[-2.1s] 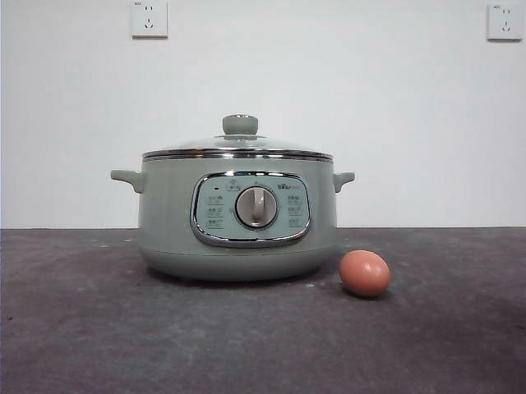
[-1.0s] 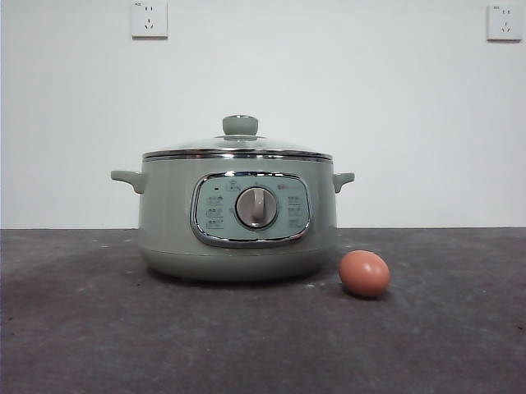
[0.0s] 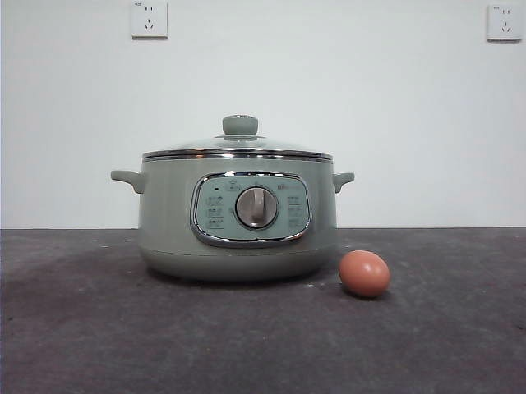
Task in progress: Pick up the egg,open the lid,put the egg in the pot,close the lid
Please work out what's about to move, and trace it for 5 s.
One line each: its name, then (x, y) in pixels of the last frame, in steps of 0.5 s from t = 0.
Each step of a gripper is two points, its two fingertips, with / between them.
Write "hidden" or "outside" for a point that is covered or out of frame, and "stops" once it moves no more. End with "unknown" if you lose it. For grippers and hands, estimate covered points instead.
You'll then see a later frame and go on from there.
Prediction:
glass pot lid: (238, 144) (238, 144) (238, 144) (238, 144) (238, 144) (238, 144) (238, 144) (233, 130) hidden hidden hidden
left gripper: outside outside outside outside (204, 95)/(248, 72) (218, 134)/(263, 124) (226, 135)/(262, 129) (222, 116)/(253, 111) outside outside outside
right gripper: outside outside outside outside outside outside outside outside (445, 8)/(513, 62) (375, 159)/(445, 184) (340, 254)/(409, 262)

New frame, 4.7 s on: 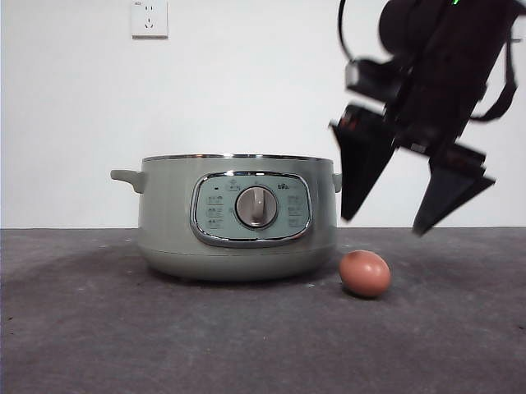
brown egg: (364, 273) (364, 273) (379, 264) (377, 131) (294, 92) hidden hidden hidden hidden hidden hidden
glass pot lid: hidden hidden hidden hidden hidden hidden hidden hidden hidden (136, 1) (171, 27)
right gripper: (346, 220)/(417, 234) (337, 268)/(405, 274) (358, 259)/(405, 259) (361, 124)/(401, 126) (279, 84)/(312, 89) (241, 158)/(271, 162) (236, 205)/(275, 210) (224, 156)/(279, 166) outside outside outside

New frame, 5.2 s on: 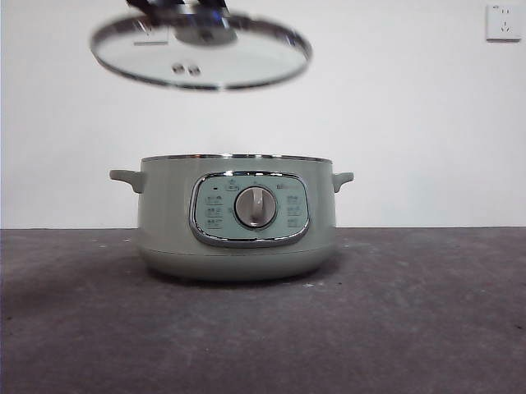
glass pot lid: (201, 49) (239, 97) (241, 133) (240, 142) stops
left gripper: (182, 23)/(225, 15) (227, 78)/(261, 72) (232, 116)/(264, 113) (230, 132)/(261, 127) (228, 134)/(260, 130) (227, 131)/(261, 126) (214, 98)/(256, 86) (192, 34)/(233, 13) outside outside outside

